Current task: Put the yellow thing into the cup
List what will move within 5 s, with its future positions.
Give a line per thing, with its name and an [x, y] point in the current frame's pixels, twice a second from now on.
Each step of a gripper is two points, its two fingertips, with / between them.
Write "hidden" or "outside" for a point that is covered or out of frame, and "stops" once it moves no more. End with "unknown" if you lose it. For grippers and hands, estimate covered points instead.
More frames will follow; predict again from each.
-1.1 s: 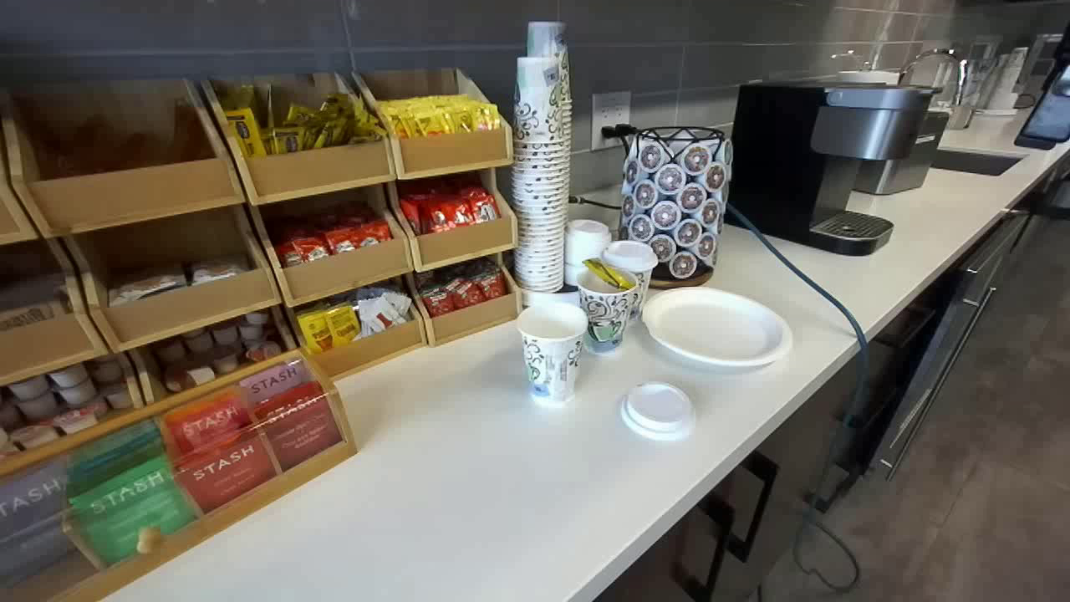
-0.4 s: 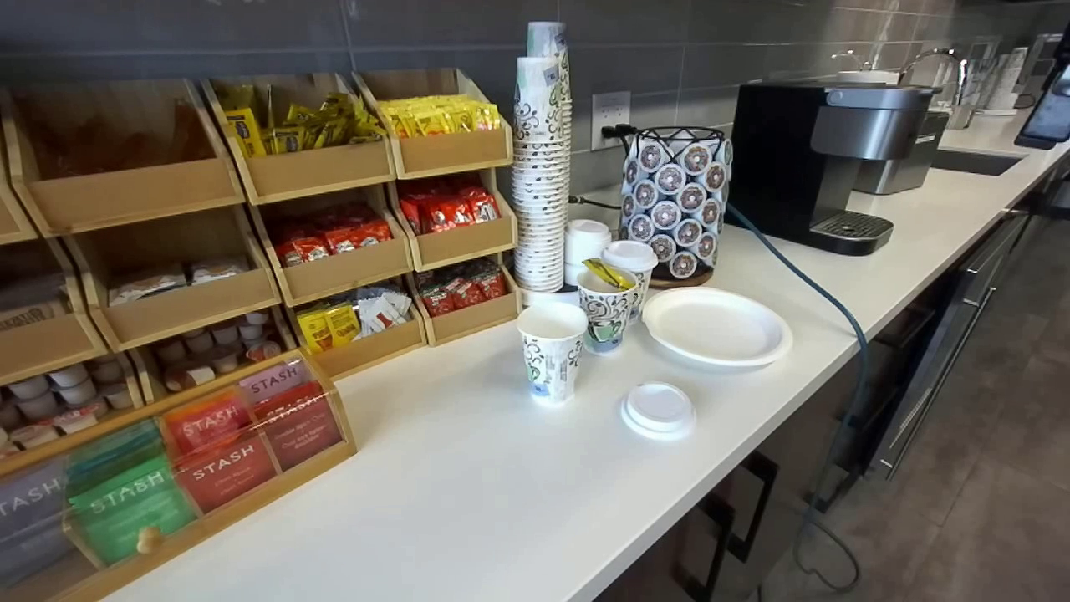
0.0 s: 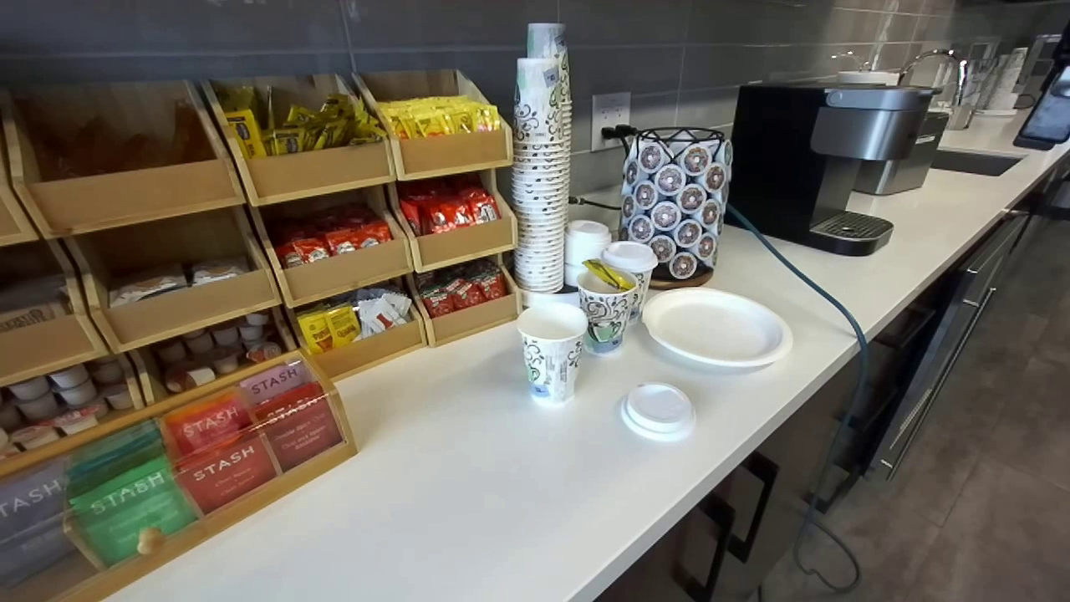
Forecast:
gripper: [1028, 148]/[1038, 143] [874, 182]/[848, 184] [726, 219]/[674, 231] [661, 218]/[603, 230] [639, 224]/[580, 236] [638, 226]/[580, 238] [626, 245]/[571, 261] [619, 240]/[567, 259] [615, 247]/[571, 264] [604, 253]/[573, 265] [606, 253]/[579, 263]

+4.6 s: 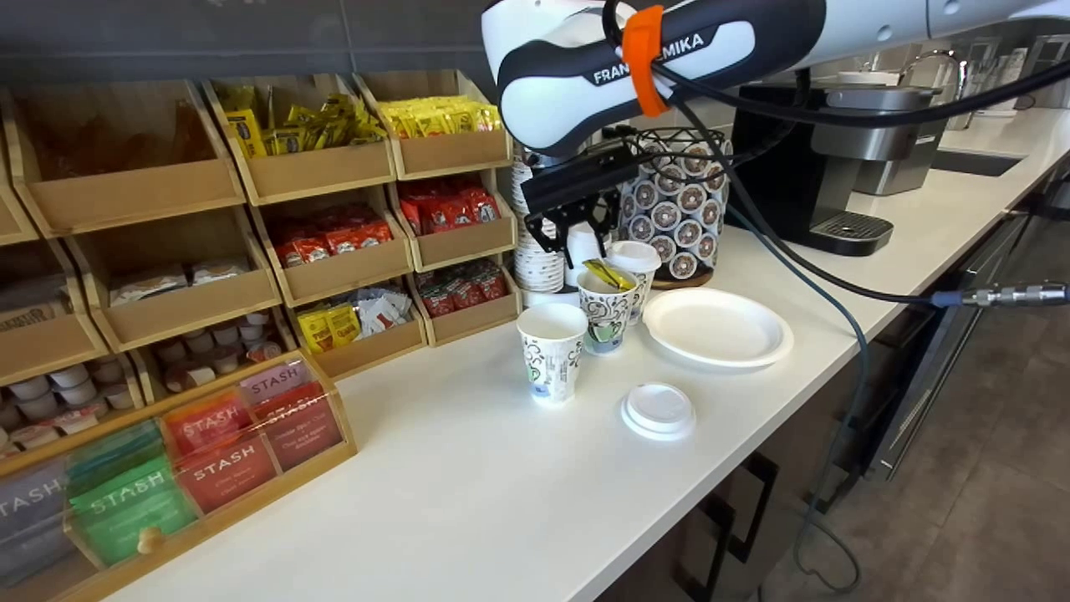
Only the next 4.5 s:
yellow packet: [609, 274] [609, 274] [607, 274] [596, 268] [591, 261] [598, 259] [604, 274] [594, 291] stops
gripper: [603, 252]/[573, 263] [609, 253]/[580, 264] [605, 259]/[588, 266] [593, 257]/[593, 257] [586, 237]/[585, 238] [603, 229]/[602, 229] [634, 236]/[621, 238] [632, 206]/[582, 212] [678, 173]/[612, 175] [758, 156]/[706, 156]

